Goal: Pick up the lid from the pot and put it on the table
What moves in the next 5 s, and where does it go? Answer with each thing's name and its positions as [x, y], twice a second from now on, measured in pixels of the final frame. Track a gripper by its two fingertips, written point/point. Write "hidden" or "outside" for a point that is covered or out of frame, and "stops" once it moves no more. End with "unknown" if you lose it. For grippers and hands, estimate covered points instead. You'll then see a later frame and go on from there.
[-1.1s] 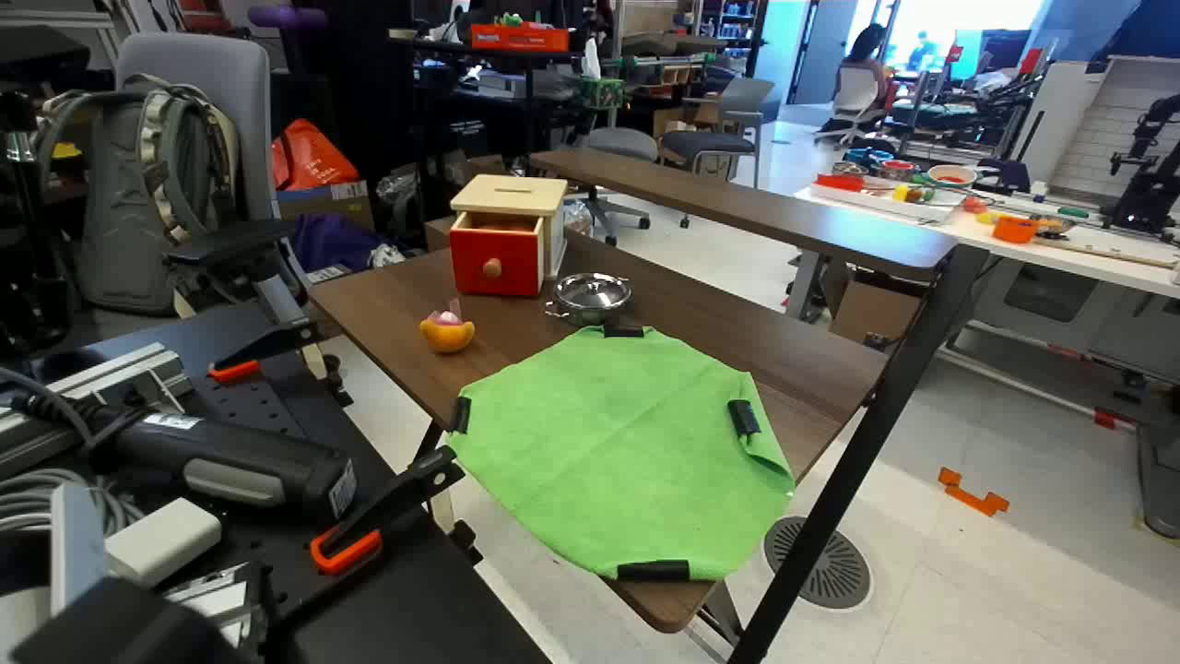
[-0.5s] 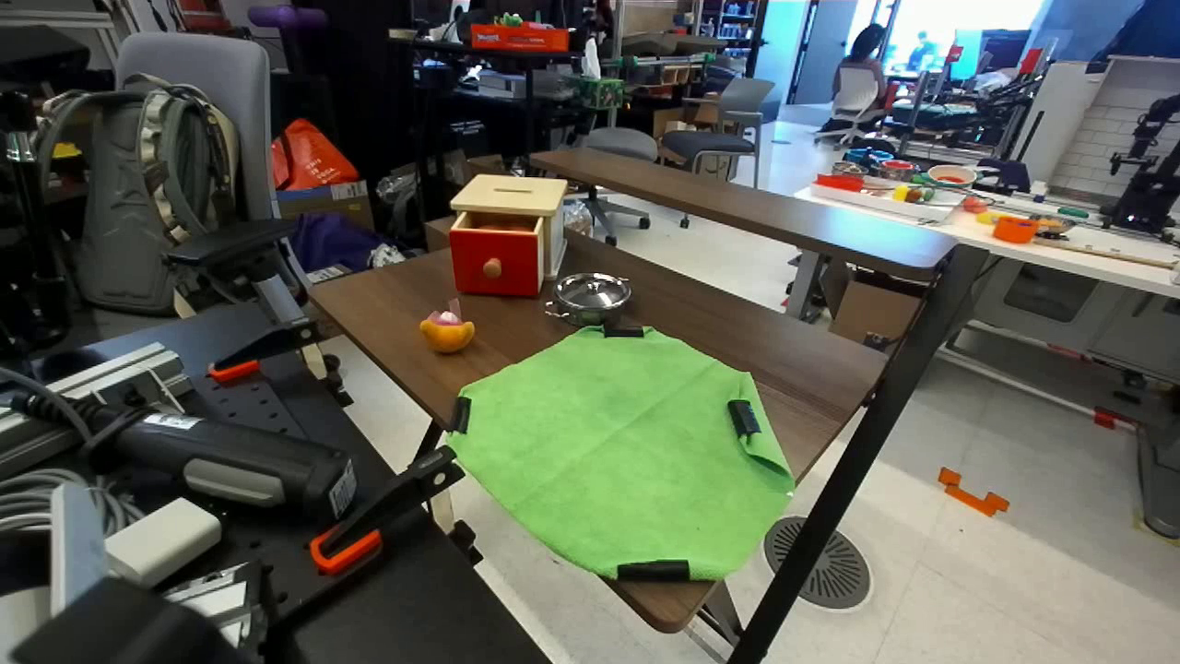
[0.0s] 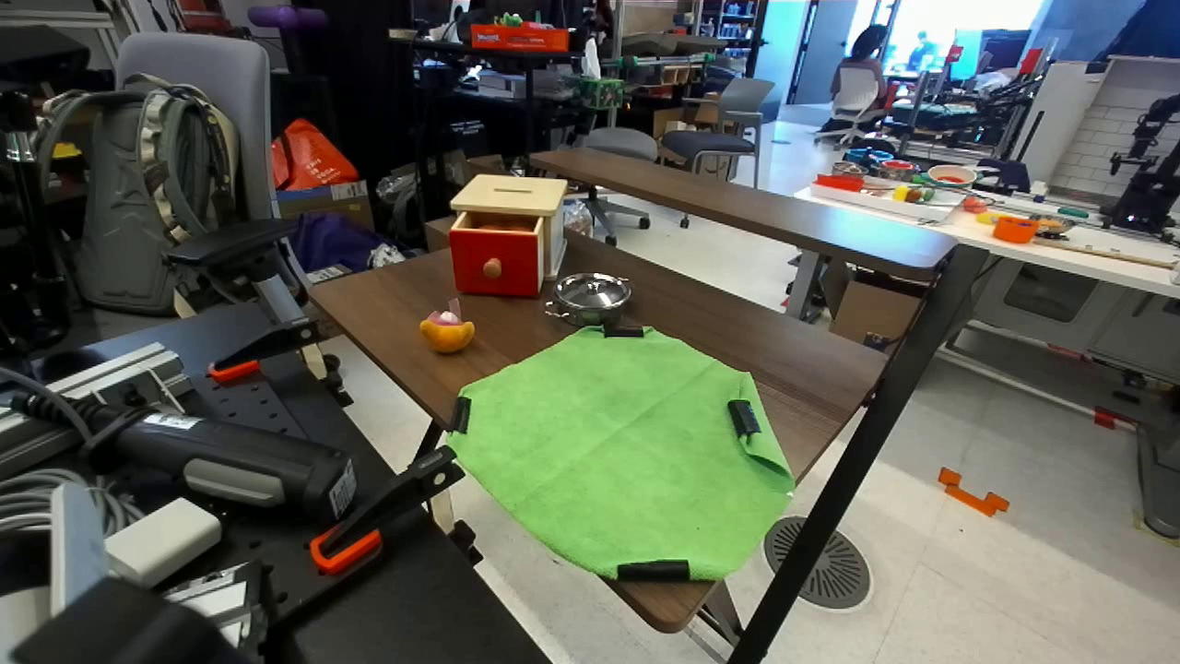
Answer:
gripper: outside outside outside outside outside [593, 97]/[522, 85] [619, 154]/[556, 138] [625, 208]/[569, 189] [624, 242]/[572, 223] [622, 266]/[572, 246] [619, 282]/[570, 262]

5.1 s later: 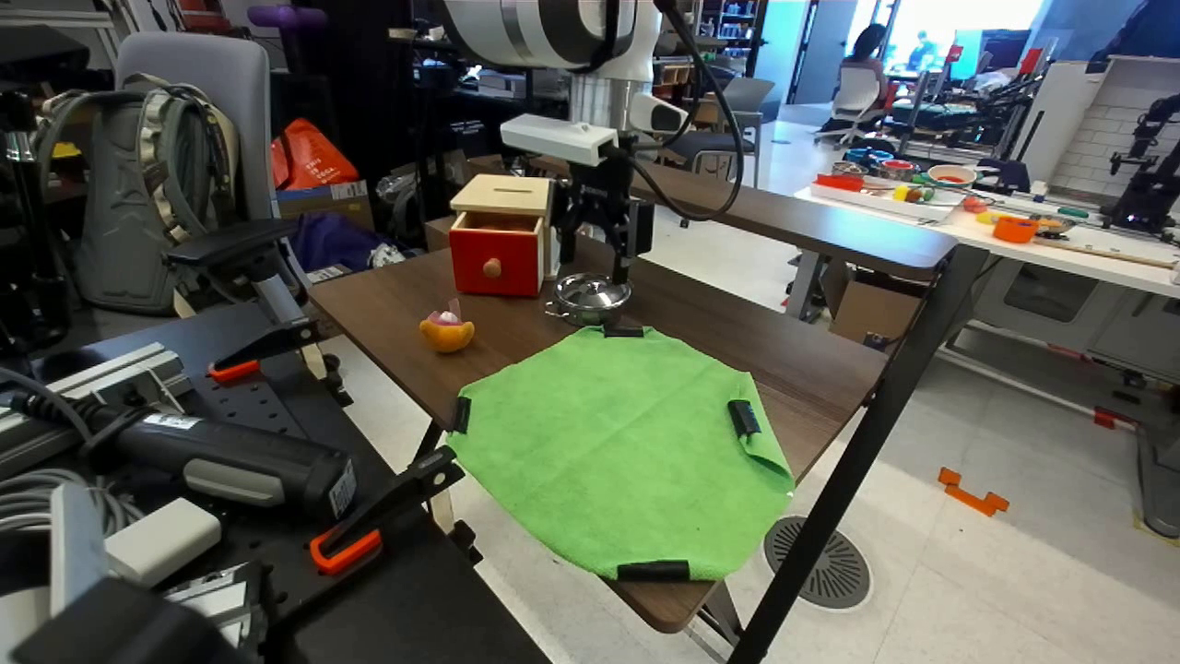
small steel pot lid: [592, 291] [595, 291] [600, 290] [616, 279] [657, 257] [689, 266] [695, 308] [701, 332] stops
gripper: [618, 283]/[570, 264] [605, 298]/[578, 287] [599, 294]/[589, 290] [614, 283]/[604, 279] [660, 255]/[650, 251] [690, 269]/[679, 264] [692, 313]/[682, 308] [697, 338]/[687, 333] [703, 341]/[693, 335] [720, 343]/[682, 322] [756, 291]/[698, 266]

